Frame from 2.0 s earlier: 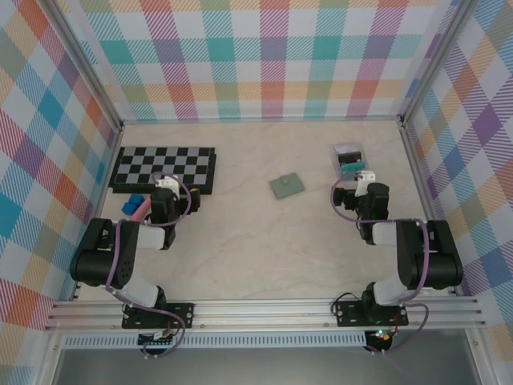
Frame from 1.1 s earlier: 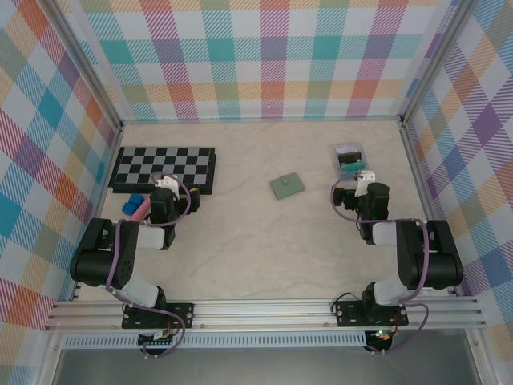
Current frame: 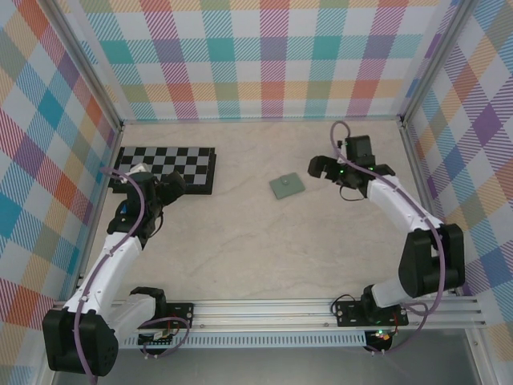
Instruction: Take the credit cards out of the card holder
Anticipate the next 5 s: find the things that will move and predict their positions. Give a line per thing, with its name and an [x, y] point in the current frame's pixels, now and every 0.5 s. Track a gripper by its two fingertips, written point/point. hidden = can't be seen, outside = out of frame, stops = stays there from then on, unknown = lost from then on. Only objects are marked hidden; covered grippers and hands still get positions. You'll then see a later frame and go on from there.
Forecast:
green card holder: [287, 185] [286, 186] [281, 187] [269, 188] [269, 189] [266, 206] [262, 228] [262, 227] stops
robot's left gripper: [139, 192]/[163, 174] [151, 198]/[174, 181] [160, 197]/[182, 179] [179, 199]/[201, 184] [198, 198]/[215, 186] [215, 201]/[227, 192] [232, 219]/[241, 212] [239, 223]/[246, 217] [245, 223]/[251, 217] [247, 222]/[249, 221] [249, 220]/[249, 220]
robot's right gripper: [315, 168]/[341, 174] [287, 169]/[309, 173] [278, 182]/[298, 184] [267, 194]/[285, 193] [266, 182]/[284, 180] [267, 207]/[281, 206] [264, 218]/[282, 217] [266, 229]/[276, 228] [267, 228]/[276, 228] [268, 228]/[277, 228] [262, 211]/[274, 211]

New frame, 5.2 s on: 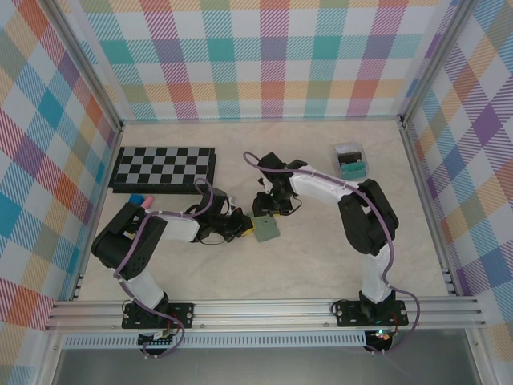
green card holder: [265, 225] [265, 225] [263, 225] [257, 225] [248, 228] [251, 222] [254, 217] [254, 215] [256, 215] [259, 214] [262, 214]
robot's left gripper: [249, 221]/[249, 221] [249, 220]/[249, 220] [247, 220]/[247, 220] [244, 220]/[245, 219] [220, 216]/[239, 202] [209, 219]/[231, 204] [203, 216]/[225, 201] [200, 217]/[222, 201] [208, 213]/[229, 197] [227, 214]/[238, 206] [242, 209]/[250, 204]
robot's right gripper: [260, 215]/[272, 213] [263, 220]/[276, 217] [266, 219]/[278, 216] [274, 217]/[285, 215] [272, 218]/[278, 218] [266, 223]/[271, 223] [263, 210]/[264, 210] [251, 207]/[252, 207] [258, 200]/[259, 200] [279, 211]/[281, 211] [287, 210]/[290, 210]

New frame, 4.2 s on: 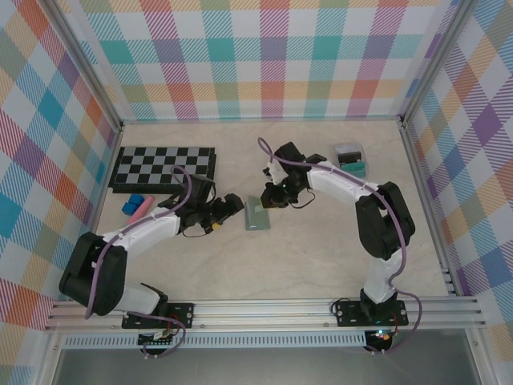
green card holder: [257, 214] [261, 214] [264, 214] [267, 214] [270, 215] [271, 215] stops
robot's left gripper: [215, 215]/[233, 200] [233, 213]/[242, 206] [248, 209]/[256, 203] [268, 203]/[276, 198] [271, 203]/[280, 197] [271, 203]/[273, 202] [252, 198]/[260, 195] [246, 208]/[257, 203] [249, 210]/[259, 205] [255, 209]/[266, 204] [266, 205]/[272, 201]
robot's right gripper: [265, 206]/[267, 206] [283, 209]/[286, 209] [290, 210]/[293, 210] [297, 203]/[306, 203] [298, 192]/[306, 193] [288, 202]/[289, 202] [288, 208]/[290, 208] stops

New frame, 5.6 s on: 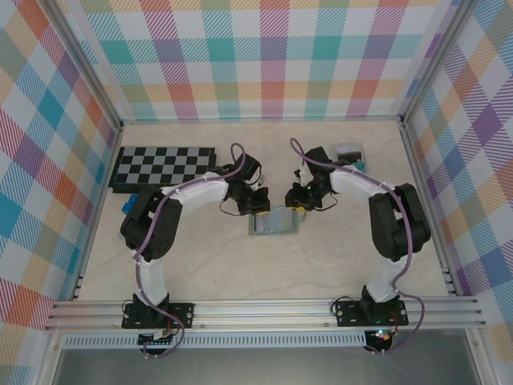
green card holder: [274, 221] [270, 222] [269, 223] [269, 223] [269, 223] [270, 224] [270, 224] [270, 224] [270, 224] [269, 223] [264, 222]
robot's left gripper: [263, 204]/[263, 204] [263, 208]/[270, 207] [273, 208]/[283, 203] [249, 197]/[260, 191] [241, 207]/[249, 203] [244, 209]/[249, 206] [246, 212]/[250, 210] [247, 215]/[253, 212] [249, 216]/[254, 213] [252, 215]/[252, 215] [245, 213]/[245, 213]
robot's right gripper: [288, 206]/[294, 208] [288, 212]/[295, 214] [299, 206]/[307, 208] [273, 215]/[279, 216] [266, 216]/[272, 218] [270, 220]/[277, 221] [271, 221]/[277, 221] [271, 221]/[277, 221] [271, 221]/[276, 221] [271, 220]/[277, 221] [276, 205]/[288, 207]

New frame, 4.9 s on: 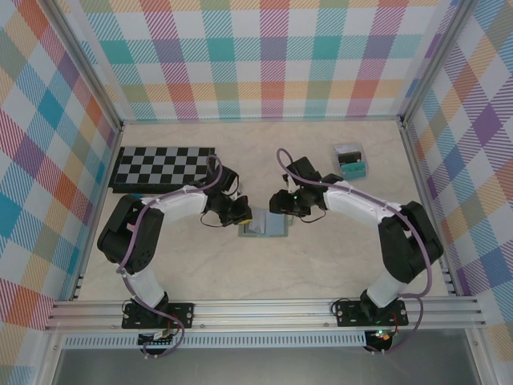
white card with black stripe: [257, 221] [267, 221] [275, 221] [275, 221] [275, 221] [275, 221] [275, 221] [276, 221] [271, 221] [269, 212] [271, 196]
robot's left gripper: [245, 213]/[245, 213] [255, 212]/[261, 210] [265, 211]/[276, 205] [254, 206]/[262, 202] [257, 211]/[262, 209] [259, 212]/[263, 209] [260, 212]/[263, 210] [261, 212]/[262, 212] [258, 212]/[258, 212] [247, 206]/[247, 206] [252, 188]/[252, 188]
robot's right gripper: [274, 209]/[286, 210] [283, 204]/[296, 206] [288, 203]/[301, 205] [281, 210]/[288, 211] [282, 217]/[287, 218] [280, 217]/[285, 218] [280, 217]/[285, 218] [280, 217]/[285, 218] [280, 217]/[285, 218] [273, 210]/[283, 212] [271, 182]/[282, 187]

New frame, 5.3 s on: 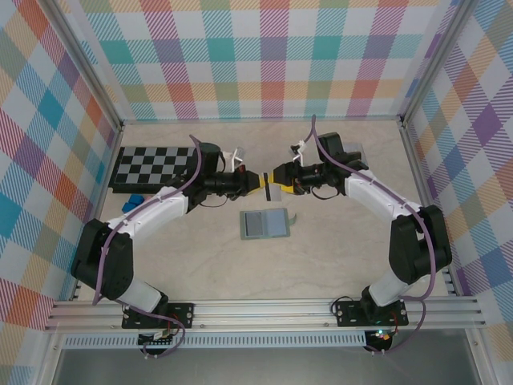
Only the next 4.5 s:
white card with black stripe: [272, 187] [278, 180] [285, 174] hidden hidden hidden hidden hidden hidden hidden
robot's left gripper: [258, 175]/[258, 175] [256, 171]/[256, 171] [241, 184]/[251, 176] [207, 196]/[232, 186] [204, 197]/[230, 188] [209, 200]/[234, 190] [210, 203]/[235, 194] stops
robot's right gripper: [269, 181]/[276, 185] [271, 183]/[275, 186] [279, 183]/[279, 183] [316, 163]/[316, 163] [338, 148]/[338, 148] [347, 145]/[347, 145] [349, 146]/[349, 146] [347, 148]/[347, 148] [345, 144]/[346, 148] [339, 148]/[345, 156]

